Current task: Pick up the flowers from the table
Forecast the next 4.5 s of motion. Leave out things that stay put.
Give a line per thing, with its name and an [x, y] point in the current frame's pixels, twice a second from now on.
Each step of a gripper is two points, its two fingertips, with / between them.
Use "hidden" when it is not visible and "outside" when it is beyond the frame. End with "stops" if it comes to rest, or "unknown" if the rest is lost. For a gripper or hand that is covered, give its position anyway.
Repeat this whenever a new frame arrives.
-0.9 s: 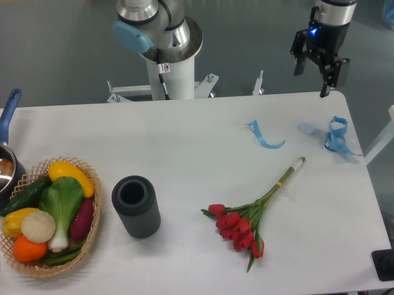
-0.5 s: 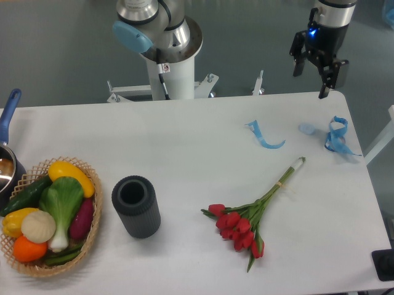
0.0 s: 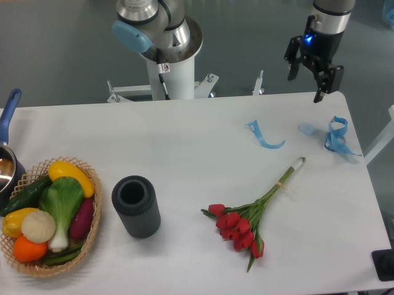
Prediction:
bouquet of red tulips: [251, 216] [251, 216] [251, 216] [251, 216] [251, 216] [251, 216] [251, 215] [251, 215] [256, 216] [259, 213]
gripper: [315, 100]/[292, 79] [307, 128]/[282, 107] [303, 163]/[274, 144] [288, 181]/[262, 161] [283, 201]/[257, 181] [273, 208]/[248, 187] [271, 213]/[246, 192] [265, 210]/[250, 198] [270, 208]/[262, 202] [270, 201]/[264, 197]

